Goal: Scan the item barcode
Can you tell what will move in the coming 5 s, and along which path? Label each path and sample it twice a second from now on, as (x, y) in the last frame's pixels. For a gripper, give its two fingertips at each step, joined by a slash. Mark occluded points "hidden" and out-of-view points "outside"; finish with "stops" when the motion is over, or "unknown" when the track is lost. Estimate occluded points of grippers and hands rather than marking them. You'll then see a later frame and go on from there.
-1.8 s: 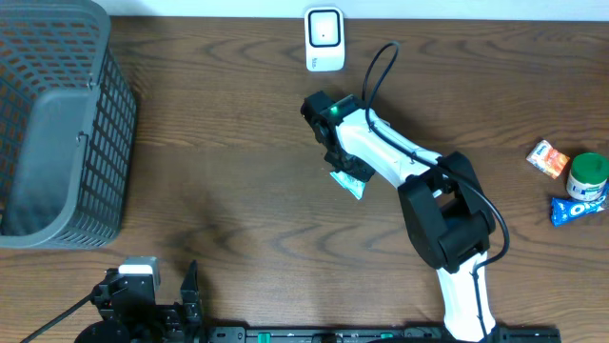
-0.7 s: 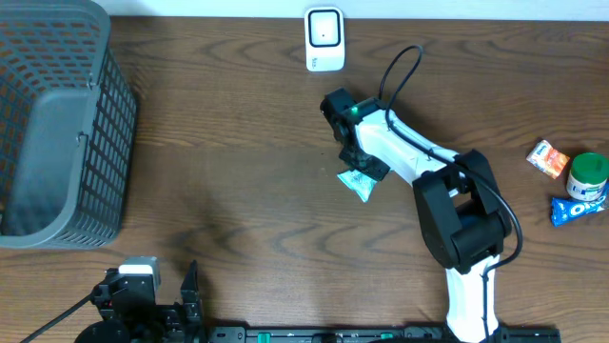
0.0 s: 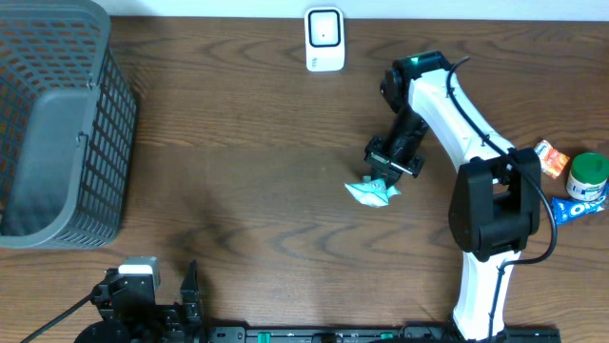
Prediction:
teal snack packet: (372, 192) (340, 191) (341, 150) (350, 80) (359, 10) (345, 35) (336, 40) (329, 46) hidden hidden hidden
robot's right gripper: (373, 194)/(375, 194) (335, 196)/(336, 197) (336, 148)/(338, 149) (335, 79)/(336, 81) (349, 13)/(350, 15) (351, 31)/(351, 33) (350, 32)/(349, 34) (336, 29)/(338, 31) (343, 1)/(345, 1) outside (333, 4)/(335, 5)

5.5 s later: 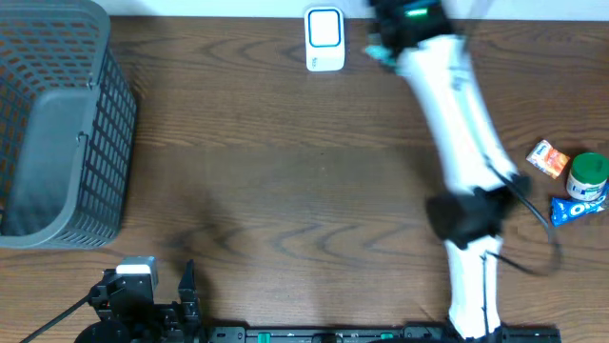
teal snack packet: (383, 55) (465, 91) (546, 127) (595, 149) stops
robot's right gripper: (414, 28)/(416, 29) (580, 93)/(581, 94) (593, 105)/outside (588, 14)/outside (602, 107)/outside outside (566, 171)/(600, 200) (503, 177)/(530, 197) (484, 184)/(515, 206) (469, 186)/(514, 202) (469, 186)/(514, 202)

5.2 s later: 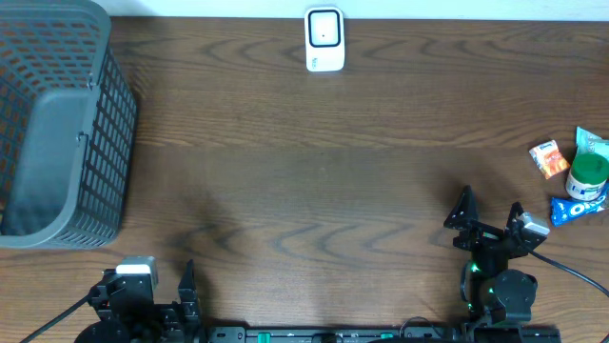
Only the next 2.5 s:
robot's left gripper: (129, 263)/(189, 263) (150, 202)/(205, 201) (162, 205)/(212, 204) (157, 197)/(208, 194) stops

